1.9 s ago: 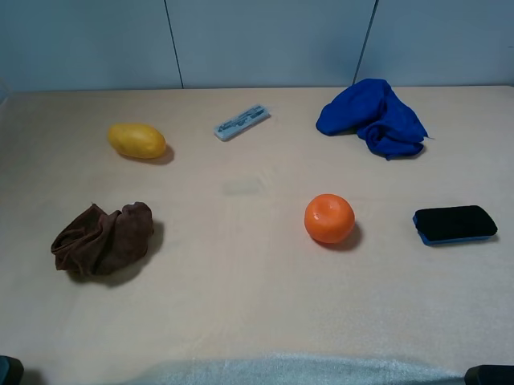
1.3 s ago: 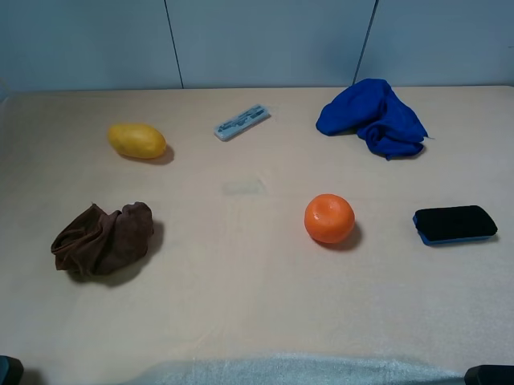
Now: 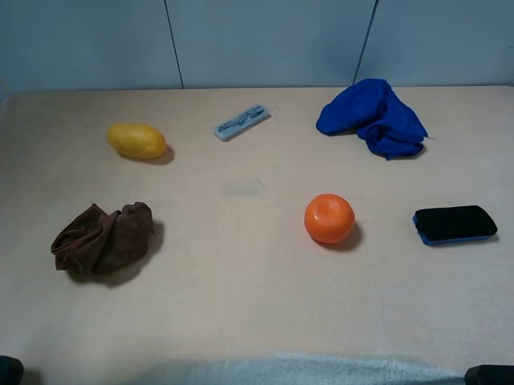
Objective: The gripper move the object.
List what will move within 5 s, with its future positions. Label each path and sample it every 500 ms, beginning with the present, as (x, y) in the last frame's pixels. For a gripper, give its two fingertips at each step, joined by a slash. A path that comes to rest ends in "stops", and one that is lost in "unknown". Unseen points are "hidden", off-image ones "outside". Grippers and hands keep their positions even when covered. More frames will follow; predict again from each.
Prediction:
black robot gripper: outside outside (34, 122)/(0, 106) (92, 99)/(32, 76) (153, 102)/(104, 77) (188, 109)/(147, 84) (216, 118)/(181, 94) (244, 127)/(215, 104) (253, 132)/(226, 110) (255, 136)/(228, 115) (250, 133)/(234, 118)

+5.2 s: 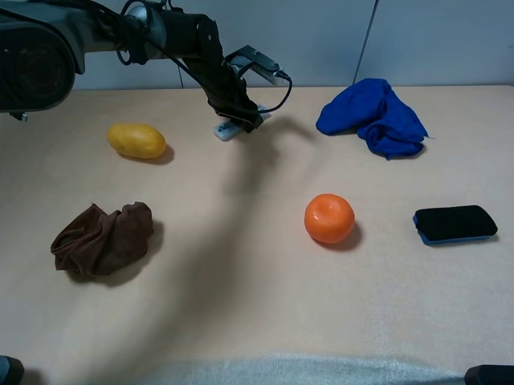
light blue plastic case: (242, 123) (242, 118) (242, 112) (239, 106) (234, 102) (243, 107) (258, 116) (270, 128) (275, 148) (280, 168) (284, 186)
black robot gripper: (249, 132)/(236, 120) (249, 126)/(236, 114) (249, 120)/(236, 108) (247, 114)/(234, 103) (242, 110)/(228, 97) (251, 115)/(236, 102) (267, 125)/(252, 111) (280, 138)/(264, 123) (285, 158)/(269, 142) (291, 178)/(275, 162) (294, 197)/(279, 180)

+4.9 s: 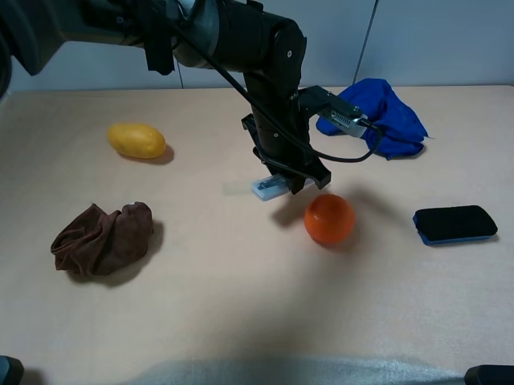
light blue plastic case: (284, 183) (284, 195) (283, 207) (283, 212) stops
black robot gripper: (295, 193)/(279, 177) (294, 207)/(278, 189) (294, 213)/(272, 192) (293, 210)/(262, 183) (289, 205)/(254, 170) (286, 200)/(245, 157) (280, 175)/(232, 126) (271, 144)/(216, 91) (264, 100)/(198, 46) (219, 54)/(150, 11) (89, 50)/(50, 9)

